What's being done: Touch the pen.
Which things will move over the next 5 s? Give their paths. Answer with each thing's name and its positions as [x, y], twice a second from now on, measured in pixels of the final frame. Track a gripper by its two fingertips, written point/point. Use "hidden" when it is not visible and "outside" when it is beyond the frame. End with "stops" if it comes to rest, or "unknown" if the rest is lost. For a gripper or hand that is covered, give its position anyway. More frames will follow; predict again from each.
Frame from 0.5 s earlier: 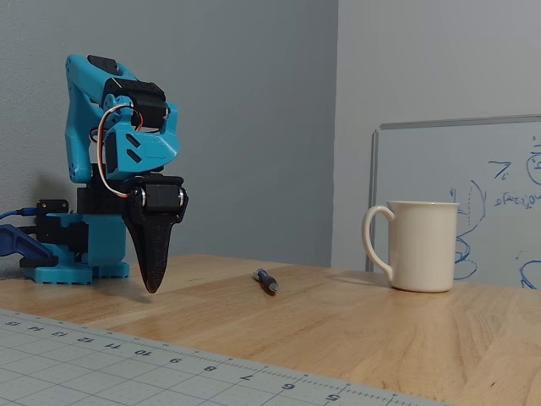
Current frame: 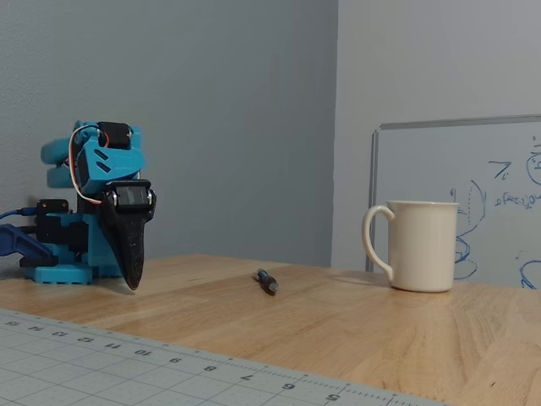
blue and black pen: [266, 281] [266, 281] [266, 281] [266, 281] [266, 281] [266, 281] [266, 281] [264, 281] [258, 282] stops
black robot gripper: [133, 289]/[135, 288] [156, 268]/[158, 266] [179, 247]/[182, 245] [218, 216]/[222, 211] [261, 228]/[266, 224] [260, 257]/[266, 254] [261, 269]/[267, 267] [270, 273]/[276, 270] [269, 277]/[275, 274] [267, 280]/[273, 277] [265, 281]/[272, 278]

